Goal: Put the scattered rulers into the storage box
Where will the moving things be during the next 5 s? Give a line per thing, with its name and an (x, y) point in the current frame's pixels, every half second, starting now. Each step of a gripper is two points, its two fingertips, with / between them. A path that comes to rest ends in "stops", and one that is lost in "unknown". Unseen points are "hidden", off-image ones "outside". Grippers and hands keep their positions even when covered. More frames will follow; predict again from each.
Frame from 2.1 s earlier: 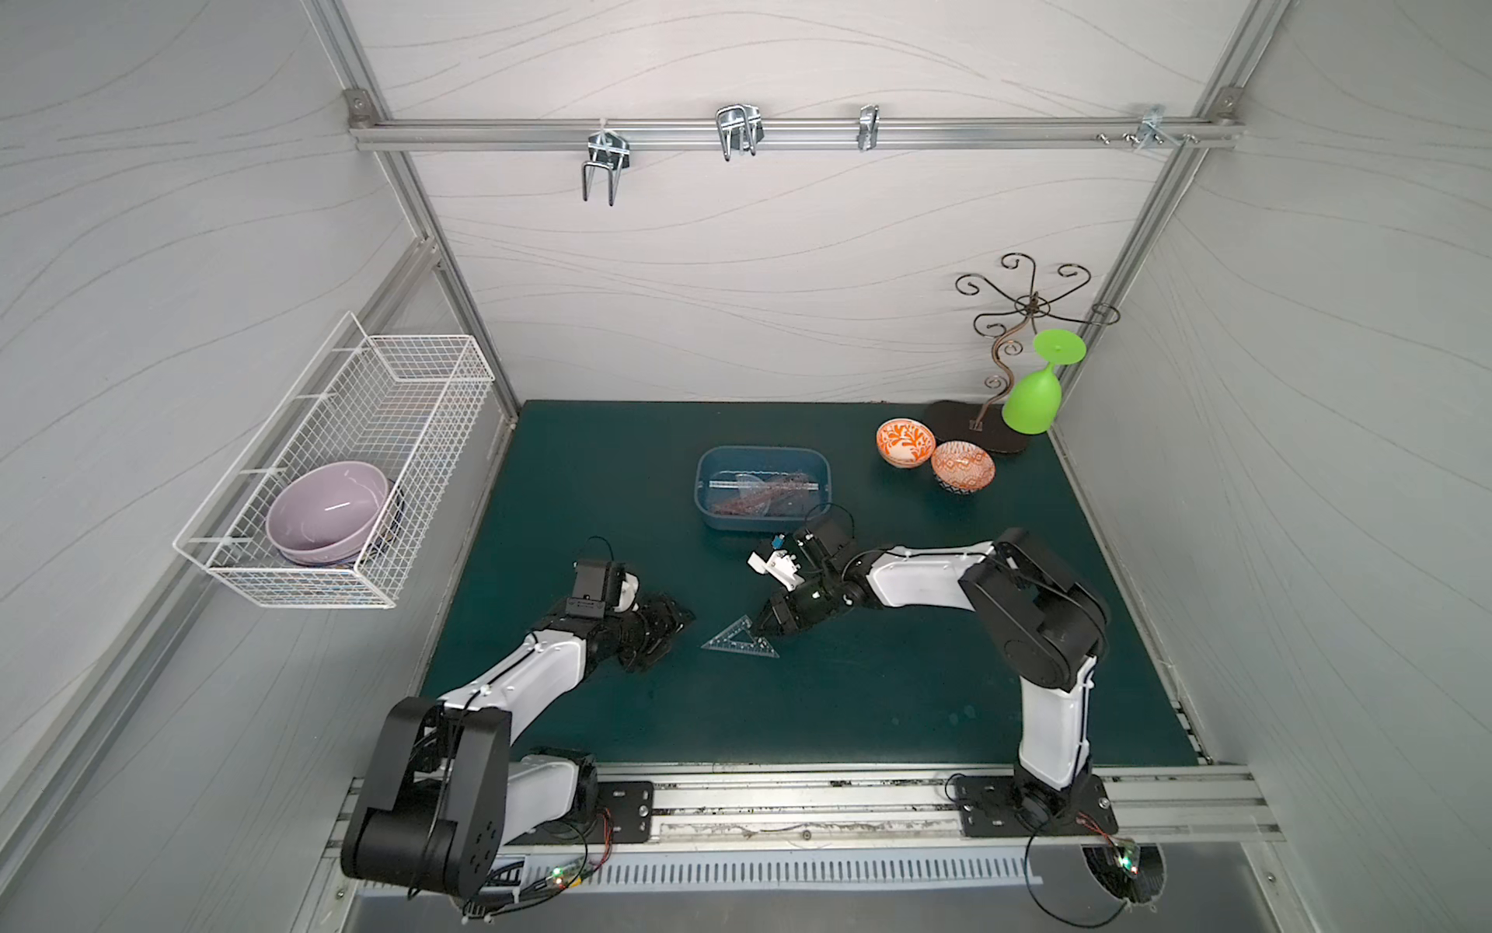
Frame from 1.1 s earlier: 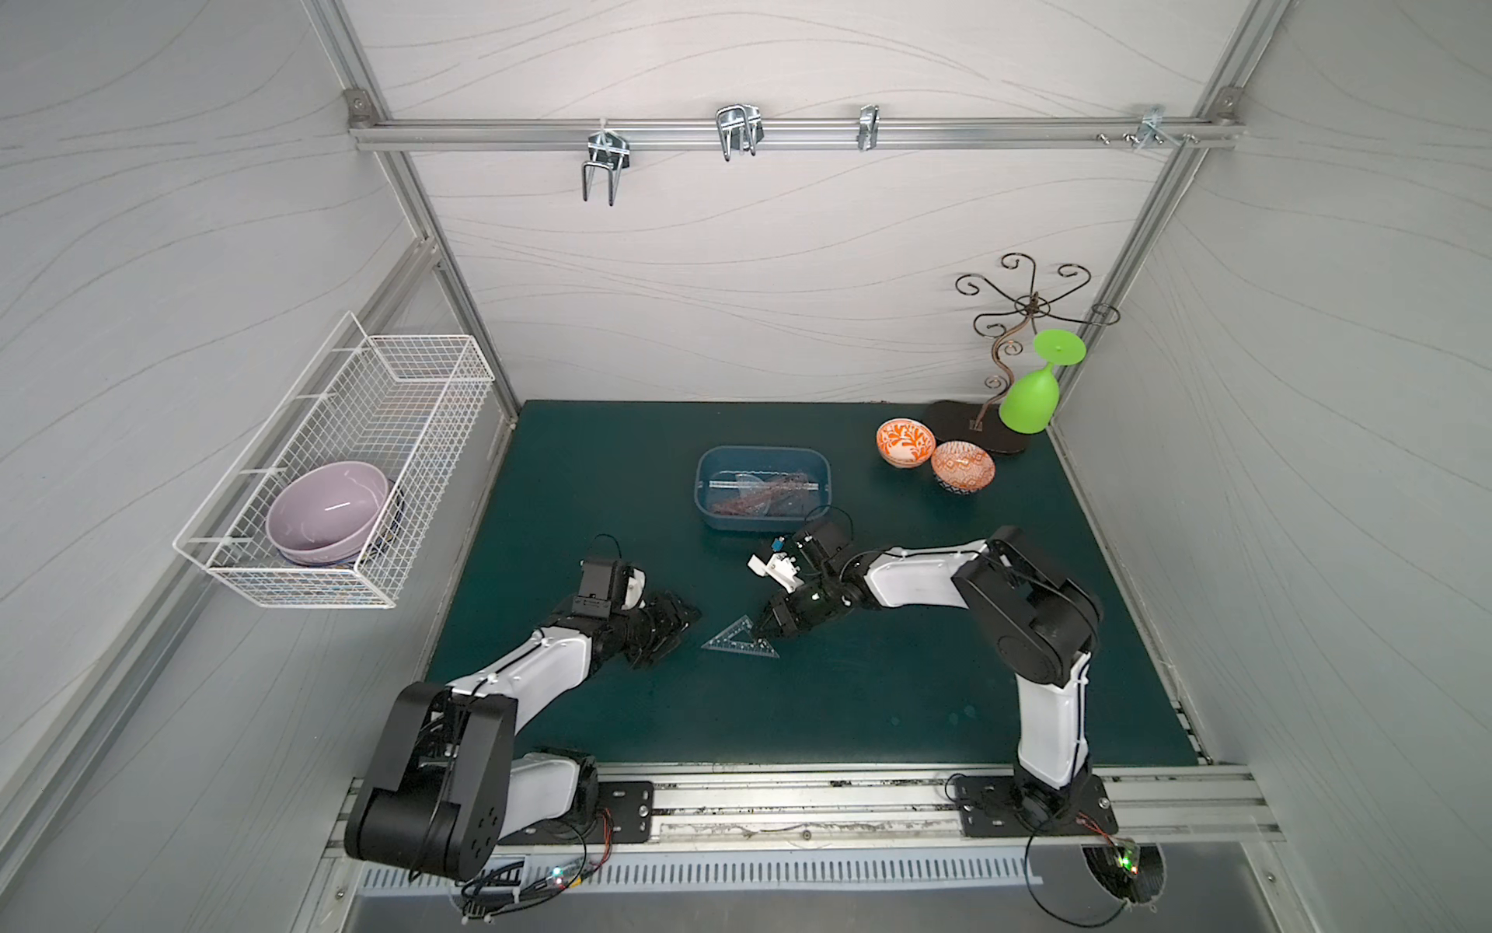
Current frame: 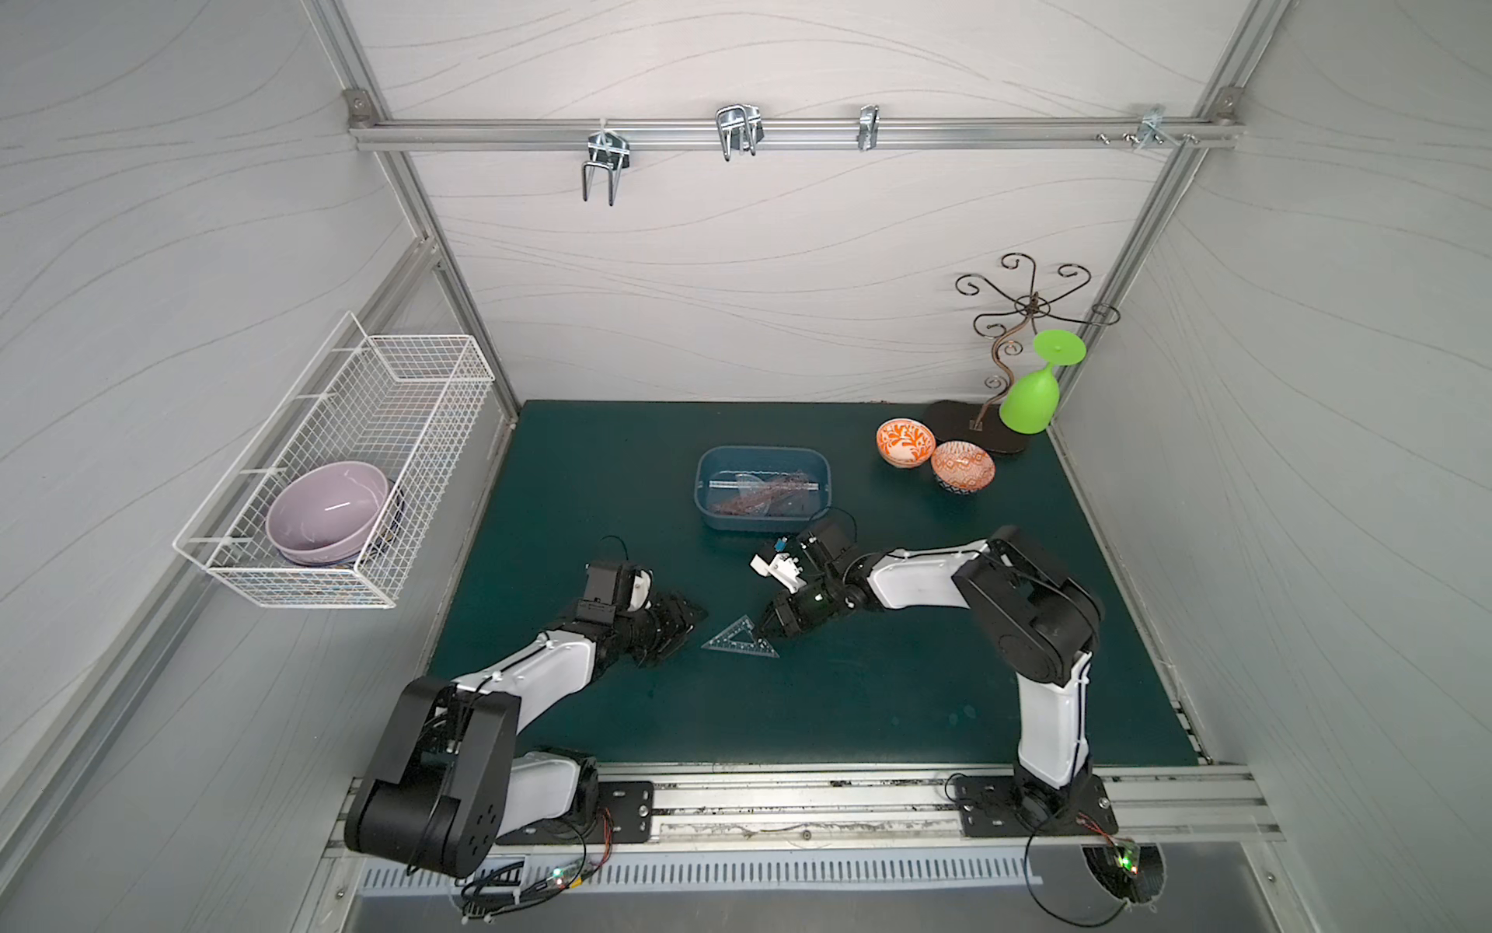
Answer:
left gripper: (706, 611)/(674, 648) (702, 630)/(664, 667) (709, 626)/(673, 662) (716, 623)/(681, 658) (720, 619)/(687, 652) (727, 613)/(697, 644) (729, 607)/(704, 636) (718, 611)/(693, 634) (719, 610)/(696, 629) (723, 606)/(702, 626) (727, 602)/(706, 623)

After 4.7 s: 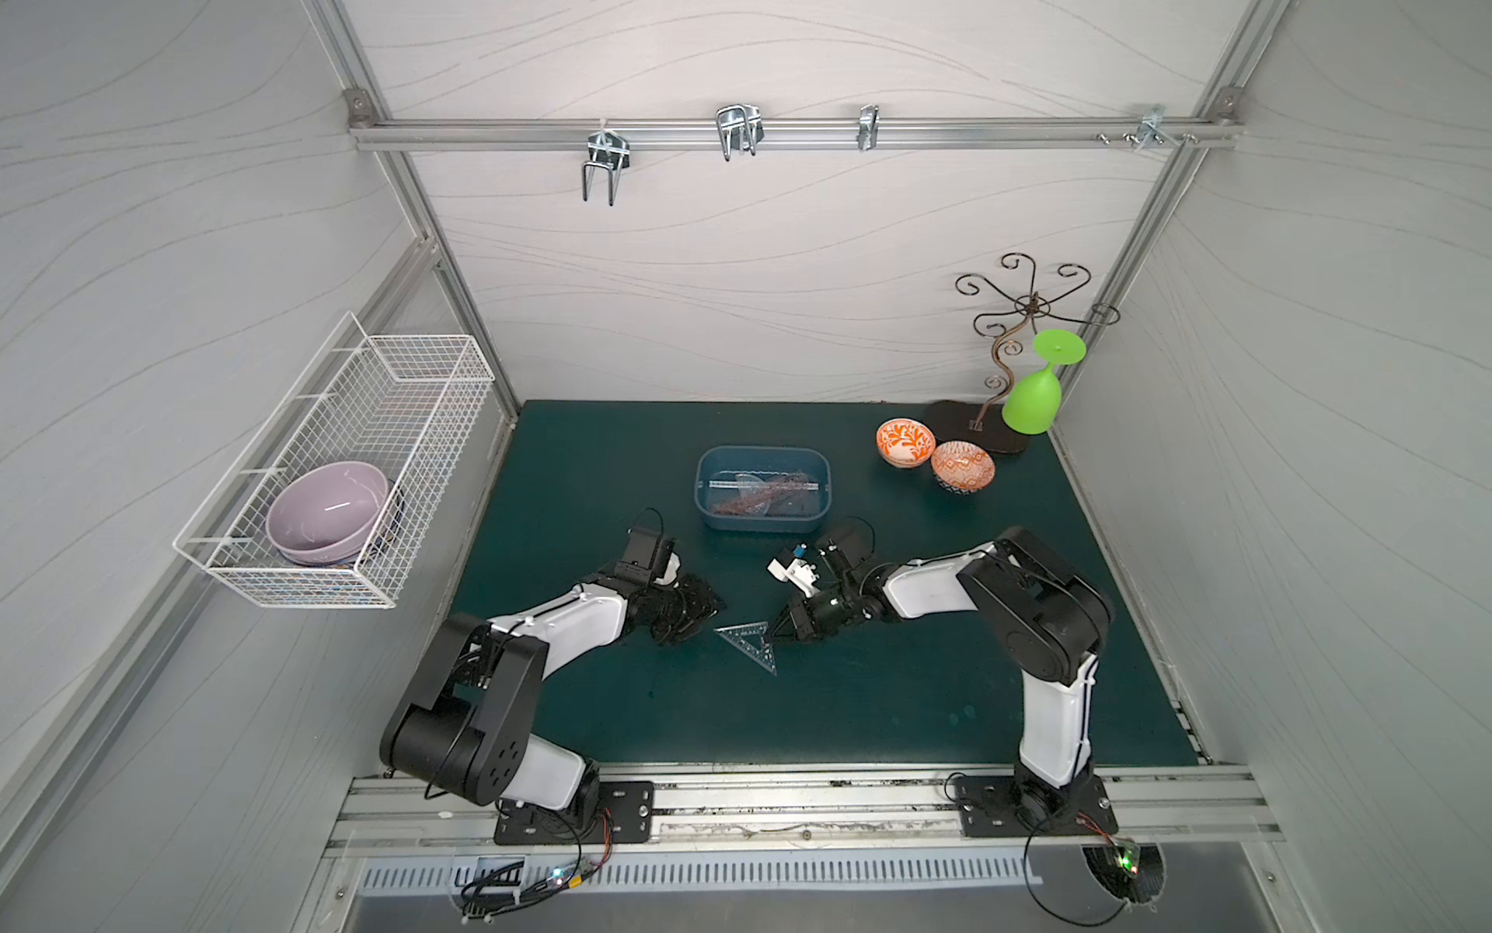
clear triangle ruler: (751, 644) (751, 644) (751, 644) (751, 644) (751, 642) (751, 641) (754, 638) (766, 631) (778, 611) (774, 559) (757, 507)
left gripper: (725, 604)/(704, 625) (729, 600)/(708, 621) (726, 605)/(707, 624) (727, 608)/(710, 625) (729, 610)/(714, 624) (734, 611)/(725, 620) (740, 613)/(734, 619) (753, 606)/(748, 611) (761, 585)/(756, 591) (747, 549)/(738, 560) (727, 534)/(715, 548)
right gripper: (767, 630)/(779, 639) (767, 630)/(779, 639) (767, 630)/(779, 639) (767, 630)/(779, 639) (768, 631)/(780, 641) (772, 632)/(783, 641) (778, 629)/(789, 638) (790, 597)/(798, 608) (788, 581)/(795, 591) (779, 537)/(784, 545) (760, 489)/(766, 496)

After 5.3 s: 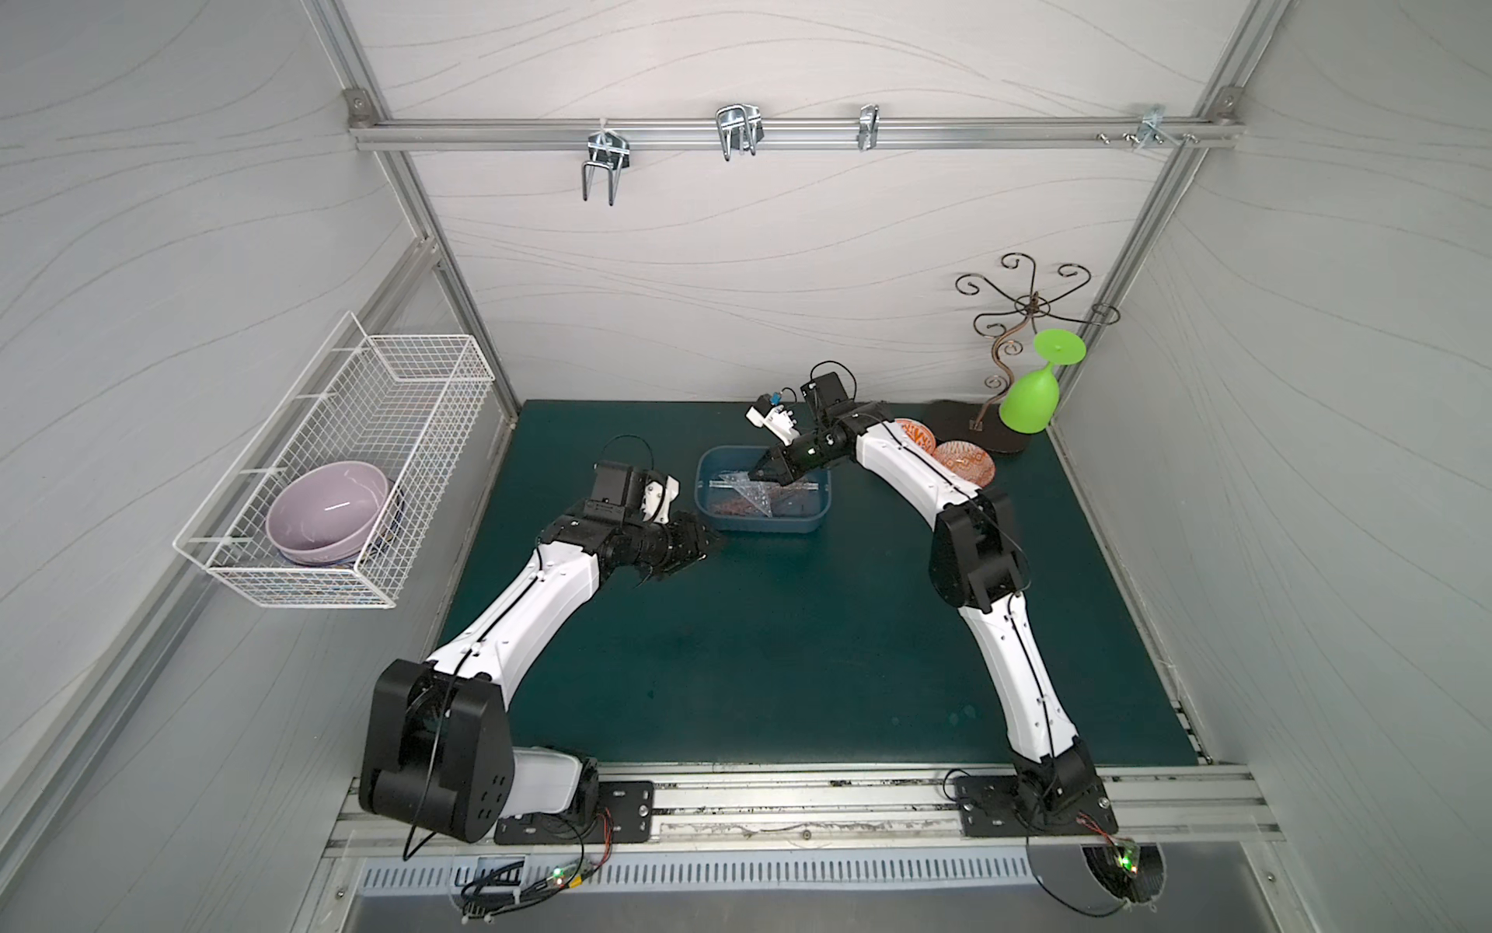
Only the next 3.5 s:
left gripper: (720, 536)/(709, 550) (714, 534)/(702, 550) (687, 528)/(689, 550) (651, 564)/(651, 589) (649, 553)/(649, 579) (639, 541)/(641, 564) stops
right gripper: (748, 473)/(755, 480) (744, 487)/(753, 494) (796, 464)/(814, 488) (926, 554)/(932, 582) (946, 540)/(948, 566) stops

